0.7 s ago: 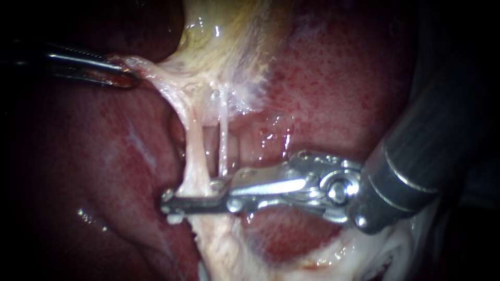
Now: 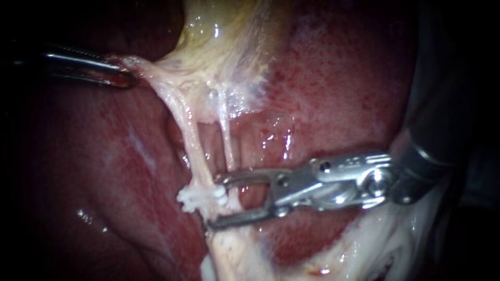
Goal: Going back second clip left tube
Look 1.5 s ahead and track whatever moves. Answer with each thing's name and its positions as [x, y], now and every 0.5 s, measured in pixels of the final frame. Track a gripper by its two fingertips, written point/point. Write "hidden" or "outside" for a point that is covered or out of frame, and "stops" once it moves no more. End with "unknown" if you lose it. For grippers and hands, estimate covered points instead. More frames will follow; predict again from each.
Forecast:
white plastic clip: [202, 194] [201, 193] [206, 196] [216, 198]
thick pale tube: [195, 153] [195, 153] [203, 155] [218, 157]
yellowish gallbladder: [222, 46] [222, 46] [227, 48] [233, 50]
left gripper: [137, 76]/[134, 84] [138, 76]/[134, 84] [149, 82]/[145, 91] [168, 94]/[163, 101]
right gripper: [216, 180]/[207, 226] [293, 149]/[293, 202] [323, 127]/[324, 181] [323, 129]/[323, 183]

